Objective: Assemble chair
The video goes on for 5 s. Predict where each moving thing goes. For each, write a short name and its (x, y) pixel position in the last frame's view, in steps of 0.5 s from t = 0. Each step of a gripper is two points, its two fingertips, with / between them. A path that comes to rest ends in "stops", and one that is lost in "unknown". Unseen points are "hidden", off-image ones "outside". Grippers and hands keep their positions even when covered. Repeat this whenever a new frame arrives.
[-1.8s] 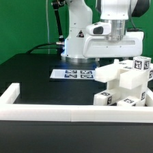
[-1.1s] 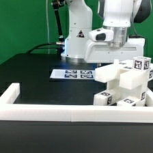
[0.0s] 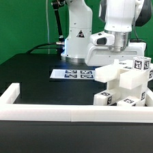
white cube chair nut: hidden hidden (104, 57) (104, 51) (105, 46) (106, 45) (108, 45) (112, 47) (113, 52) (115, 54) (115, 55)
gripper: (108, 78)/(116, 78) (103, 75)/(111, 75) (99, 56)/(107, 56) (99, 51)/(108, 51) (101, 45)/(111, 44) (100, 46)/(109, 45) (101, 46)/(111, 45) (106, 49)/(116, 48) (106, 54)/(116, 53) (108, 55)/(118, 54) (109, 55)/(119, 54)

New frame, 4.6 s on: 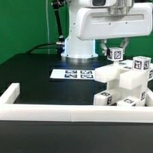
white cube chair nut: (115, 54) (115, 56) (115, 57) (115, 58) (115, 58) (114, 58) stops
white chair assembly: (126, 85) (125, 85) (125, 84) (124, 84) (124, 84) (123, 84) (123, 84) (122, 84) (121, 84) stops
gripper: (108, 55)/(118, 54) (110, 55)/(120, 55) (109, 58)/(119, 57) (108, 58)/(118, 58) (108, 58)/(118, 58) (108, 58)/(119, 58) (108, 58)/(119, 58) (109, 57)/(119, 59) (111, 57)/(120, 59) (112, 57)/(120, 59) (109, 56)/(130, 60)

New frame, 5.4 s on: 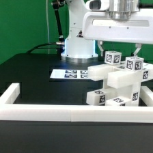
gripper: (107, 57)/(131, 59) (104, 58)/(128, 58) (104, 59)/(125, 57) (106, 60)/(121, 57) (109, 59)/(117, 58) (107, 59)/(117, 59) (106, 59)/(117, 59) (107, 59)/(117, 60) (108, 59)/(116, 60) (104, 58)/(125, 61) (102, 58)/(127, 60)

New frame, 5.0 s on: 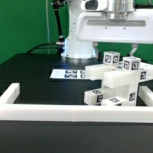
white cube chair nut: (111, 58) (111, 58) (112, 58) (111, 58) (109, 58) (108, 59) (108, 59) (108, 59) (109, 59) stops
gripper: (102, 58)/(127, 60) (102, 59)/(124, 58) (102, 60)/(121, 58) (107, 59)/(116, 58) (103, 59)/(114, 59) (103, 59)/(114, 60) (103, 59)/(114, 60) (105, 59)/(113, 61) (107, 59)/(112, 61) (108, 59)/(112, 61) (105, 58)/(121, 61)

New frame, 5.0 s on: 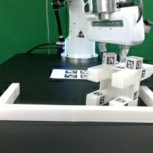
white cube chair nut: (109, 59) (116, 58) (123, 58) (124, 58) (122, 58) (116, 57) (112, 58) (115, 60) (116, 60) stops
white chair assembly: (119, 83) (123, 80) (126, 77) (127, 77) (127, 77) (125, 77) (126, 79) (128, 82) (129, 83) stops
gripper: (105, 58)/(121, 61) (101, 59)/(122, 61) (98, 61)/(123, 60) (101, 54)/(125, 53) (111, 51)/(135, 50) (111, 55)/(136, 54) (110, 62)/(135, 61) (112, 66)/(138, 65) (112, 64)/(139, 64) (107, 51)/(133, 49) (105, 51)/(131, 50)

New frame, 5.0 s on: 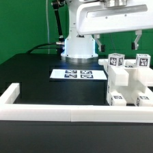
gripper: (105, 51)/(131, 50) (103, 53)/(128, 50) (103, 55)/(127, 52) (104, 58)/(127, 55) (106, 59)/(128, 57) (107, 59)/(125, 57) (111, 58)/(121, 57) (111, 59)/(122, 58) (111, 58)/(122, 59) (113, 58)/(120, 59) (114, 58)/(119, 59)

